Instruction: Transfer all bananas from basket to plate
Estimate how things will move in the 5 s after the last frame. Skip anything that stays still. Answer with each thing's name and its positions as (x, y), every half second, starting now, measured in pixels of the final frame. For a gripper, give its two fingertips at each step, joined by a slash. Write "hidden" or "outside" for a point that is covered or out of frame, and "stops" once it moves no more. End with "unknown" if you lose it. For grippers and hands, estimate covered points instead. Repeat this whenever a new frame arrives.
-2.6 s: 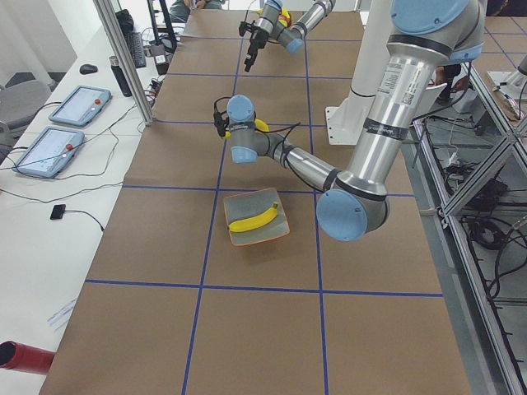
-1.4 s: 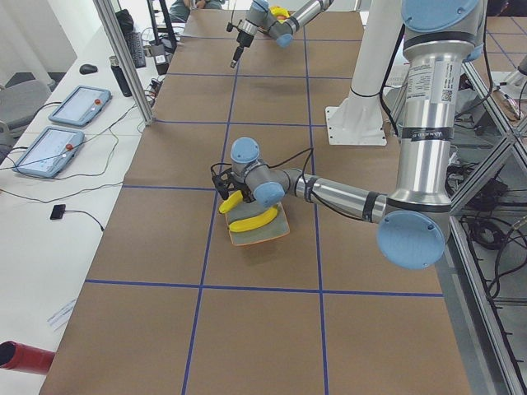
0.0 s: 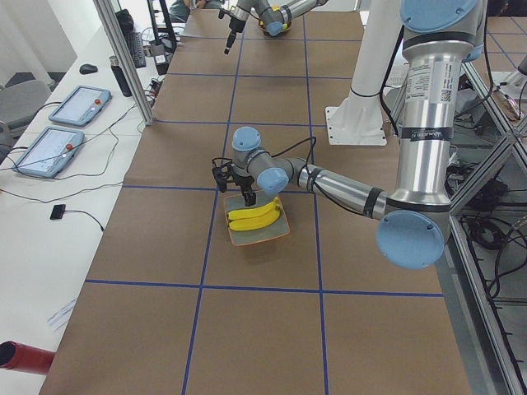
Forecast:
slim yellow banana: (273, 14) (273, 14) (273, 14) (272, 14) (271, 14) (270, 13) (269, 10) (266, 7) (248, 12) (230, 20) (224, 34)
robot's left gripper: (247, 205)/(238, 186) (237, 198)/(231, 177) (234, 195)/(230, 174) (233, 194)/(230, 173) (232, 193)/(229, 171) (232, 192)/(229, 170) (232, 190)/(229, 168) (232, 187)/(228, 165) (229, 179)/(225, 157) (219, 151)/(214, 129) (223, 122)/(217, 101)
robot's right gripper: (226, 54)/(227, 50) (227, 36)/(229, 31) (243, 19)/(245, 12) (268, 15)/(270, 8) (278, 17)/(280, 9) (281, 18)/(282, 10) (282, 17)/(282, 13) (276, 8)/(277, 5) (263, 5)/(264, 2) (239, 18)/(242, 17) (230, 40)/(233, 40)

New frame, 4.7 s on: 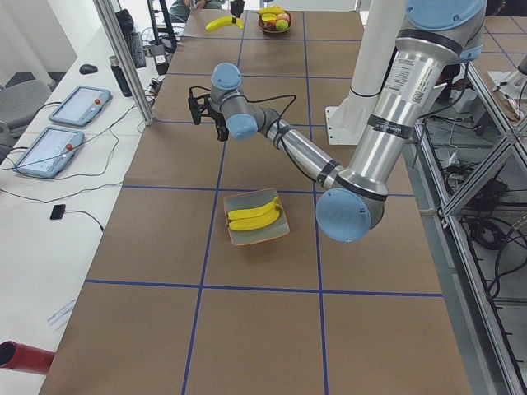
slim yellow banana: (224, 22) (224, 40) (225, 58) (234, 65) (239, 66) (241, 64) (242, 65) (243, 75) (244, 84) (241, 119) (242, 150)
robot's left gripper: (220, 139)/(214, 118) (226, 117)/(219, 96) (233, 99)/(226, 78) (234, 89)/(229, 68) (238, 84)/(234, 62) (241, 81)/(237, 59) (243, 79)/(239, 58) (243, 72)/(241, 63) (245, 83)/(243, 74) (241, 128)/(239, 119) (245, 171)/(243, 162)
robot's right gripper: (234, 25)/(237, 24) (229, 46)/(233, 46) (235, 60)/(239, 62) (244, 67)/(248, 71) (250, 69)/(253, 73) (251, 66)/(254, 71) (251, 64)/(254, 69) (250, 63)/(255, 70) (250, 51)/(258, 63) (246, 52)/(251, 59) (242, 52)/(245, 55)

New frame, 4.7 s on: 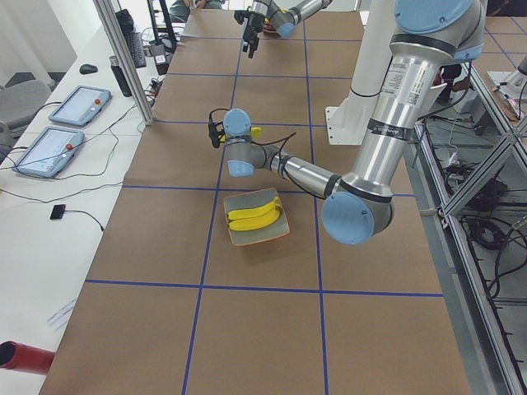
slim yellow banana: (240, 133) (242, 158) (244, 182) (246, 201) (250, 204) hidden hidden hidden hidden hidden hidden
robot's left gripper: (241, 144)/(239, 135) (247, 180)/(245, 171) (248, 197)/(246, 188) (251, 205)/(249, 195) (248, 209)/(245, 188) (232, 220)/(234, 196) (216, 242)/(222, 217) stops
robot's right gripper: (244, 52)/(249, 58) (242, 53)/(245, 54) (241, 56)/(244, 56) (241, 56)/(243, 57) (239, 54)/(242, 54) (237, 47)/(238, 45) (239, 34)/(241, 29) (248, 18)/(250, 12) (267, 14)/(268, 6) (278, 15)/(278, 7) (277, 15)/(277, 7)

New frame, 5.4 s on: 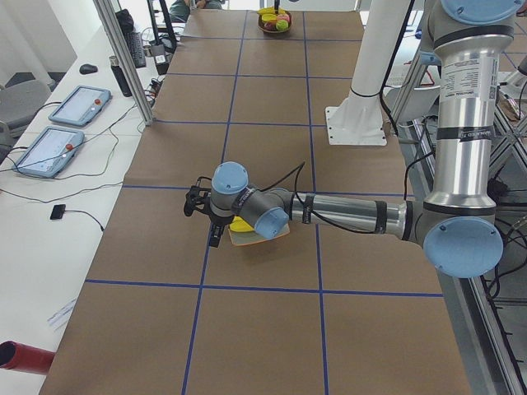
curved yellow banana: (269, 12) (268, 10) (267, 9) (267, 5) (260, 2) (249, 11) (245, 34) (242, 58) (248, 69) (256, 78) (259, 79)
robot's left gripper: (214, 242)/(221, 218) (214, 241)/(221, 216) (218, 239)/(225, 214) (219, 238)/(226, 214) (218, 233)/(224, 208) (209, 197)/(212, 173) (210, 151)/(210, 128) (220, 120)/(219, 98) (231, 100)/(230, 78) (236, 91)/(236, 68) (243, 86)/(244, 63)
robot's right gripper: (277, 16)/(278, 8) (276, 16)/(277, 10) (274, 15)/(274, 11) (270, 7)/(270, 4) (261, 4)/(262, 1) (245, 12)/(247, 10) (232, 32)/(235, 32) (239, 56)/(241, 57) (247, 72)/(248, 75) (256, 75)/(257, 80) (261, 73)/(261, 79)

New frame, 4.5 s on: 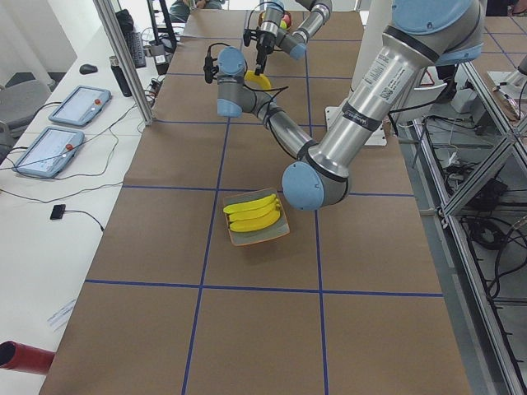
curved yellow banana: (256, 79) (260, 79) (263, 78) (263, 77) (263, 77) (257, 88) (243, 123) (231, 167) (228, 204) (232, 223) (242, 224)
robot's left gripper: (236, 90)/(237, 67) (244, 86)/(245, 63) (248, 84)/(249, 61) (251, 82)/(251, 62) (252, 77)/(252, 67) (251, 84)/(250, 75) (232, 123)/(230, 113) (228, 172)/(226, 161) (226, 209)/(225, 198) (221, 238)/(219, 228) (233, 235)/(231, 226)
robot's right gripper: (257, 75)/(257, 80) (262, 73)/(262, 79) (262, 71)/(262, 77) (261, 70)/(261, 77) (261, 70)/(260, 76) (262, 60)/(261, 72) (243, 55)/(244, 63) (224, 45)/(228, 46) (225, 42)/(227, 38) (226, 38)/(227, 33) (230, 32)/(232, 27)

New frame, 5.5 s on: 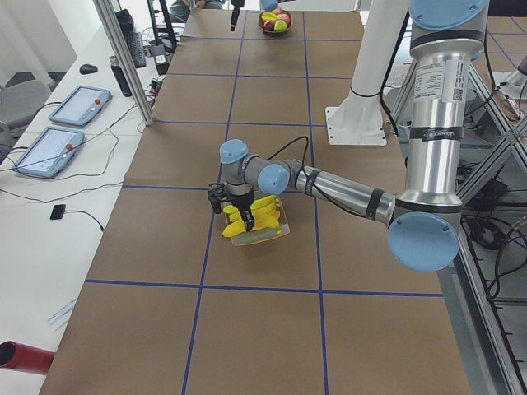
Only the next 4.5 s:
curved yellow banana: (253, 225) (257, 225) (261, 226) (262, 227) stops
robot's left gripper: (249, 230)/(246, 222) (257, 231)/(253, 224) (259, 232)/(255, 225) (259, 232)/(255, 224) (261, 233)/(253, 216) (256, 219)/(251, 201) (240, 213)/(242, 193) (226, 219)/(232, 196) (224, 232)/(229, 207) (223, 235)/(227, 211)
robot's right gripper: (232, 33)/(234, 27) (232, 33)/(235, 27) (232, 33)/(235, 27) (233, 32)/(235, 27) (232, 30)/(235, 25) (231, 22)/(234, 17) (235, 13)/(237, 6) (244, 13)/(245, 6) (247, 11)/(248, 5) (249, 11)/(250, 4)

